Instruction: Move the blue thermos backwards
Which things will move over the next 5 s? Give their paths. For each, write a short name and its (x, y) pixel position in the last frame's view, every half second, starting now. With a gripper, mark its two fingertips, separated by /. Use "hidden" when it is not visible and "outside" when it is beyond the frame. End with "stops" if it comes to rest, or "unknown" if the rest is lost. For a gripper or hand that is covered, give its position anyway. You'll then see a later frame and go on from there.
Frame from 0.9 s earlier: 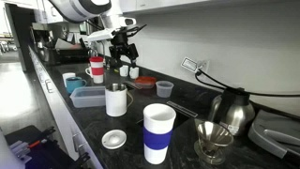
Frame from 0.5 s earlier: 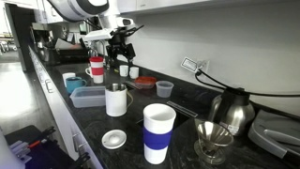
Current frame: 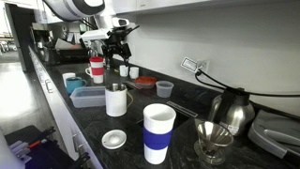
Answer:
teal blue mug: (75, 85) (75, 85) (75, 85) (75, 85) (75, 85) (75, 85) (75, 85) (75, 85) (75, 85) (72, 83) (76, 72)
gripper: (127, 66)/(114, 66) (118, 66)/(105, 65) (105, 65)/(90, 64) (98, 66)/(83, 64) (83, 72)/(67, 70) (83, 71)/(67, 70) (87, 75)/(72, 73) (87, 82)/(72, 80) (85, 85)/(74, 83) (80, 84)/(77, 84) (82, 72)/(80, 71)

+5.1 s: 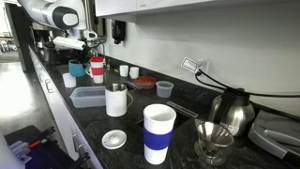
teal blue mug: (78, 68) (98, 61) (110, 61) (114, 65) (119, 71) (127, 79) (129, 84) (129, 87) (128, 90) stops
gripper: (85, 68)/(83, 68) (104, 59)/(103, 59) (117, 58)/(116, 58) (117, 59)/(115, 59) (125, 72)/(124, 72) (132, 78)/(131, 78) (132, 84)/(131, 83) (132, 86)/(131, 86) (131, 88)/(129, 87) (132, 88)/(128, 85) (127, 75)/(121, 71)

